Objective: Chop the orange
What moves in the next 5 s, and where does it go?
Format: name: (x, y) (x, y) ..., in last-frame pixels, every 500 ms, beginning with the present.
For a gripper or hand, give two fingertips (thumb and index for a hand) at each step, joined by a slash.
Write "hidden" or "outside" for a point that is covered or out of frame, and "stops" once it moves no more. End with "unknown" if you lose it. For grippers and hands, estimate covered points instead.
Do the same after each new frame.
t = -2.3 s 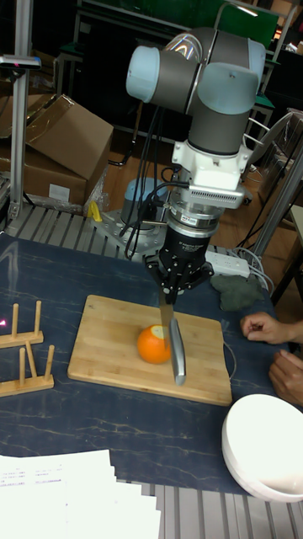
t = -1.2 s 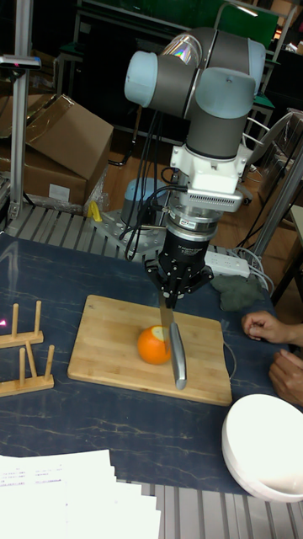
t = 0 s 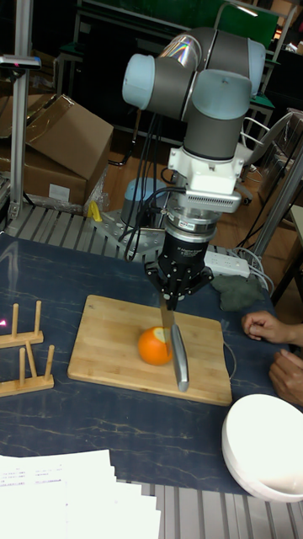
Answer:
orange: (156, 346) (157, 346) (158, 347) (153, 346) (144, 345) (151, 343) (160, 340) (152, 338) (150, 337) (149, 336) (148, 335)
steel knife: (174, 343) (176, 344) (177, 346) (170, 343) (157, 338) (156, 336) (156, 333) (159, 331) (162, 330) (165, 329) (169, 328)
black robot gripper: (169, 310)/(173, 311) (169, 311)/(173, 312) (169, 312)/(174, 313) (163, 311)/(167, 311) (151, 308)/(155, 308) (151, 305)/(155, 306) (151, 302)/(155, 303) (153, 301)/(157, 301) (156, 299)/(160, 300) (159, 298)/(163, 299) (162, 297)/(166, 298)
human hand on the left: (250, 330)/(248, 336) (254, 311)/(246, 309) (258, 292)/(243, 283) (234, 309)/(216, 293) (190, 350)/(172, 329) (182, 350)/(166, 325) (171, 351)/(158, 319) (167, 347)/(157, 319) (169, 346)/(160, 319) (172, 346)/(163, 318) (175, 345)/(167, 317)

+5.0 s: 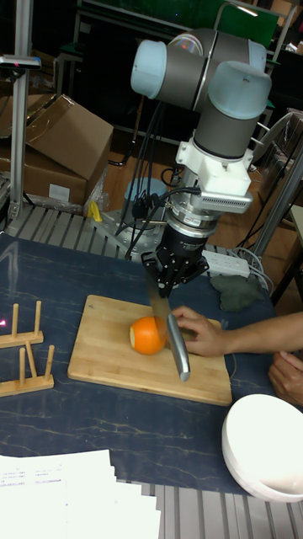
steel knife: (169, 328) (168, 329) (168, 330) (166, 329) (165, 328) (166, 329) (167, 331) (167, 333) (166, 335) stops
black robot gripper: (162, 297)/(166, 298) (161, 299)/(166, 299) (161, 300)/(165, 300) (159, 299)/(163, 299) (158, 298)/(162, 298) (159, 299)/(163, 299) (161, 300)/(165, 300) (160, 301)/(165, 301) (160, 303)/(164, 303) stops
human hand on the left: (175, 345)/(167, 317) (170, 342)/(165, 314) (166, 340)/(163, 311) stops

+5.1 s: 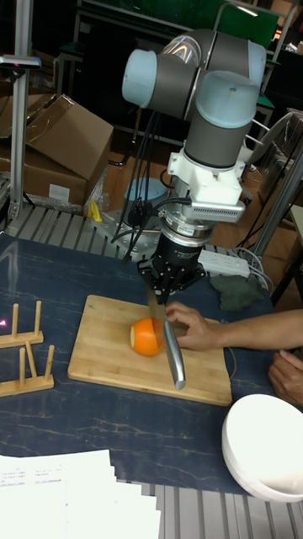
steel knife: (166, 336) (166, 338) (166, 340) (165, 340) (165, 342) (163, 346) (162, 351) (162, 355) (162, 358) (161, 361) (160, 364)
black robot gripper: (159, 304)/(163, 304) (159, 305)/(164, 305) (160, 306)/(164, 306) (160, 306)/(164, 306) (159, 308)/(163, 308) (159, 312)/(163, 312) (158, 316)/(162, 316) (157, 320)/(161, 320) (157, 322)/(161, 323) (156, 325)/(161, 326) (156, 327)/(160, 328)
human hand on the left: (166, 342)/(162, 314) (167, 342)/(163, 314) (167, 342)/(163, 315) (166, 342)/(162, 315) (166, 342)/(163, 317) (166, 343)/(163, 321) (166, 343)/(163, 324) stops

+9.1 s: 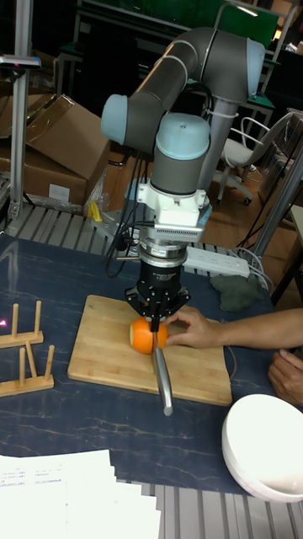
steel knife: (160, 364) (160, 362) (160, 361) (159, 360) (157, 359) (155, 363) (153, 367) (153, 368) (154, 368) (155, 355) (156, 338)
black robot gripper: (152, 331)/(157, 332) (152, 330)/(156, 331) (152, 330)/(156, 330) (152, 328)/(156, 329) (152, 326)/(156, 327) (150, 329)/(154, 330) (148, 332)/(152, 333) (148, 333)/(152, 334) (149, 333)/(153, 333) (150, 319)/(154, 320) (151, 303)/(155, 304)
human hand on the left: (166, 341)/(162, 323) (166, 341)/(162, 322) (166, 340)/(162, 322) (166, 340)/(161, 322) (165, 340)/(161, 322) (163, 343)/(159, 321) (160, 346)/(157, 321) (161, 343)/(158, 320) (162, 339)/(160, 319) (164, 338)/(159, 316) (167, 339)/(158, 313)

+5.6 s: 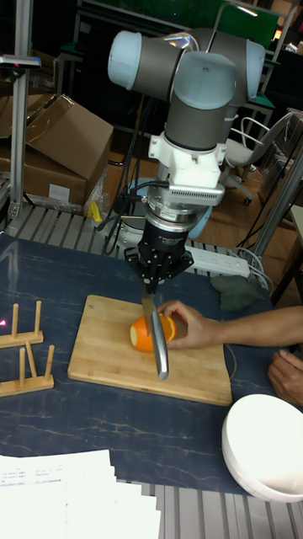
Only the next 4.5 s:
orange: (152, 333) (155, 339) (155, 343) (155, 344) (156, 344) (156, 344) (155, 344) stops
steel knife: (155, 327) (157, 327) (163, 327) (169, 328) (173, 332) (176, 336) (173, 341) (170, 345) (168, 349) (169, 353)
black robot gripper: (149, 293)/(153, 293) (150, 293)/(154, 293) (155, 293)/(159, 294) (160, 295)/(164, 296) (163, 300)/(168, 300) (166, 305)/(170, 305) (163, 310)/(167, 310) (161, 314)/(165, 314) (159, 318)/(164, 318) (160, 322)/(164, 322)
human hand on the left: (168, 344)/(158, 312) (173, 348)/(163, 318) (176, 351)/(167, 321) (178, 354)/(170, 323) (175, 357)/(171, 323) (173, 358)/(172, 324) (173, 357)/(170, 324) (174, 355)/(167, 325) (174, 354)/(166, 326) (174, 354)/(167, 328)

